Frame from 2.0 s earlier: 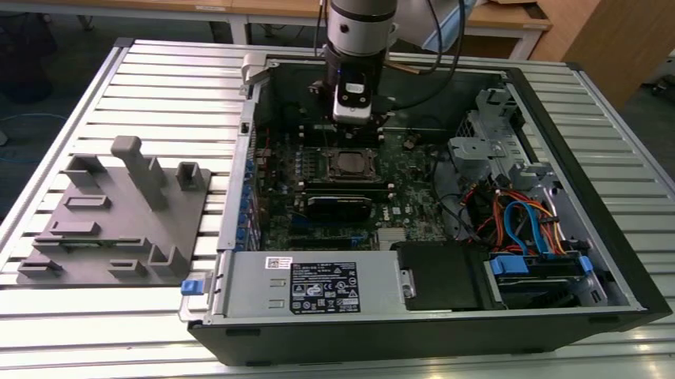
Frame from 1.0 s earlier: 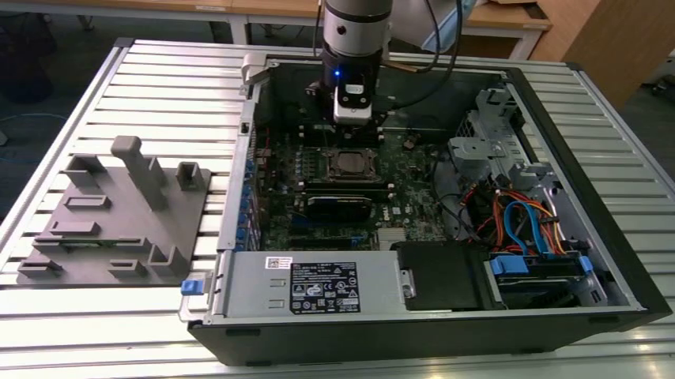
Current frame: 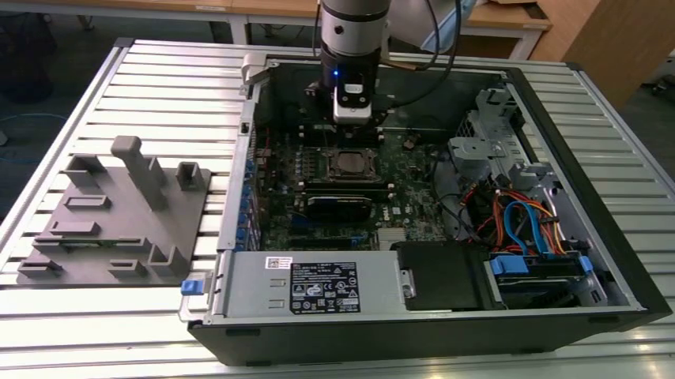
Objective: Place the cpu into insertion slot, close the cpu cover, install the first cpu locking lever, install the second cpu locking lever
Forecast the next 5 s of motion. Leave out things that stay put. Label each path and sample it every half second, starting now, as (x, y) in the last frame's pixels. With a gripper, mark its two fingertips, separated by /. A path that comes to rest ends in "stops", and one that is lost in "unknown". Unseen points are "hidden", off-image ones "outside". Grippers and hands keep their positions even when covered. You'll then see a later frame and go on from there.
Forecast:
gripper: (343, 153)/(342, 153) (342, 153)/(342, 153) (342, 154)/(342, 154) (342, 154)/(342, 154) (340, 154)/(340, 154) (337, 154)/(337, 154) (332, 154)/(332, 154) (331, 154)/(330, 154) (330, 155)/(330, 155) (327, 155)/(327, 155) (322, 154)/(322, 154)

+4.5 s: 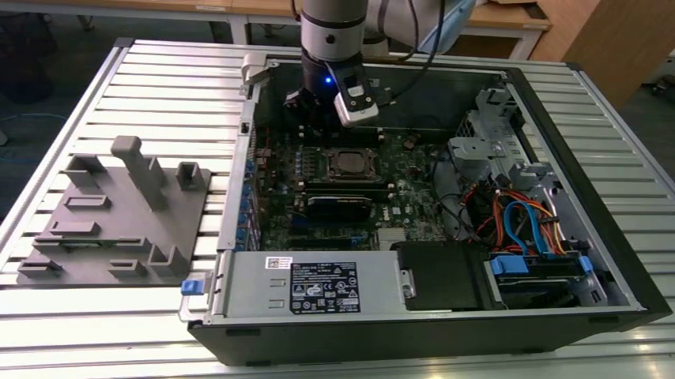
gripper: (327, 155)/(327, 155) (322, 154)/(322, 154) (321, 154)/(321, 154) (320, 153)/(319, 153) (318, 152)/(318, 152) (317, 151)/(317, 151) (317, 149)/(317, 149) (316, 146)/(316, 146) (316, 144)/(316, 144) stops

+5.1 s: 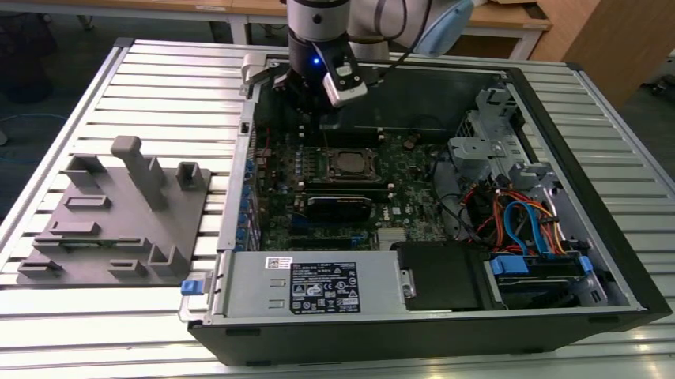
metal cpu locking lever: (325, 136) (325, 136) (325, 136) (326, 135) (327, 134) (327, 133) (329, 133) (335, 135) (341, 138) (347, 140) (347, 140)
gripper: (316, 138)/(316, 138) (316, 138)/(316, 138) (318, 138)/(317, 138) (319, 138)/(318, 138) (321, 138)/(321, 138) (323, 138)/(323, 138) (325, 138)/(325, 138) (327, 138)/(327, 138) stops

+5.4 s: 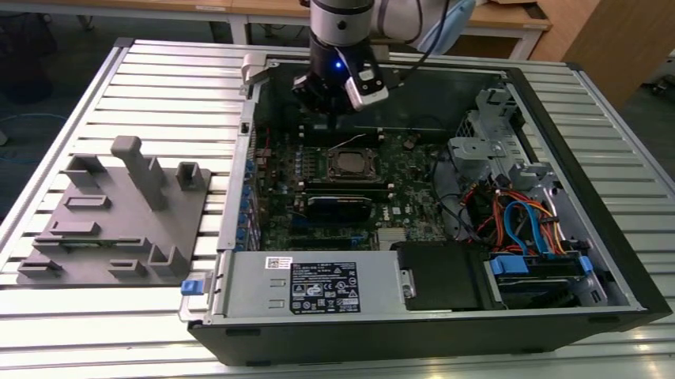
gripper: (332, 137)/(332, 137) (335, 138)/(335, 138) (339, 140)/(339, 140) (343, 141)/(343, 141) (345, 142)/(345, 142) (348, 143)/(348, 143) (351, 143)/(351, 143) (352, 145)/(352, 145) (353, 147)/(353, 147) stops

